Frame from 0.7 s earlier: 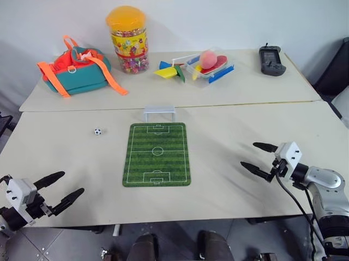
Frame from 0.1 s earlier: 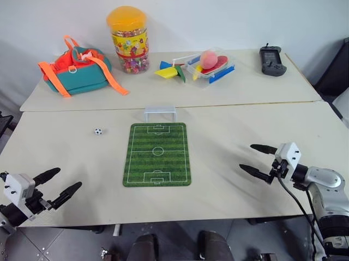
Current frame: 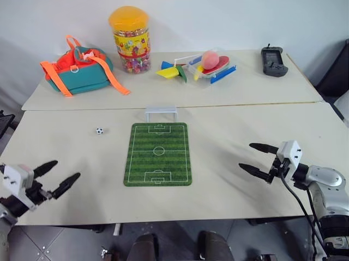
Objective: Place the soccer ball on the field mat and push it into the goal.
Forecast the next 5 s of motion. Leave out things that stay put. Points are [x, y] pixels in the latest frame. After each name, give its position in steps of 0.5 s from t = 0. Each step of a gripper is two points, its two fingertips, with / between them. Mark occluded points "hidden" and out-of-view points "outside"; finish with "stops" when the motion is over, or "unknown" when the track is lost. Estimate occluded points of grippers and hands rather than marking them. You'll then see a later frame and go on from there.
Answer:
small black-and-white soccer ball: [100, 131] [100, 131] [100, 130] [101, 130] [114, 141] [143, 165] [158, 174] [158, 175] [158, 174] [159, 171] [162, 168]
left gripper: [57, 162]/[80, 174] [80, 139]/[100, 149] [96, 126]/[112, 132] [102, 126]/[112, 131] [119, 138]/[124, 143] [148, 160]/[151, 168] [164, 170]/[167, 179] [165, 171]/[167, 181] [165, 168]/[167, 184] [164, 158]/[167, 182] [164, 153]/[168, 174]
right gripper: [249, 145]/[239, 164] [253, 152]/[242, 173] [257, 157]/[245, 178] [258, 155]/[246, 177] [252, 150]/[243, 174] [248, 154]/[242, 179] [248, 158]/[242, 183] [249, 158]/[242, 182] [250, 158]/[242, 182] stops

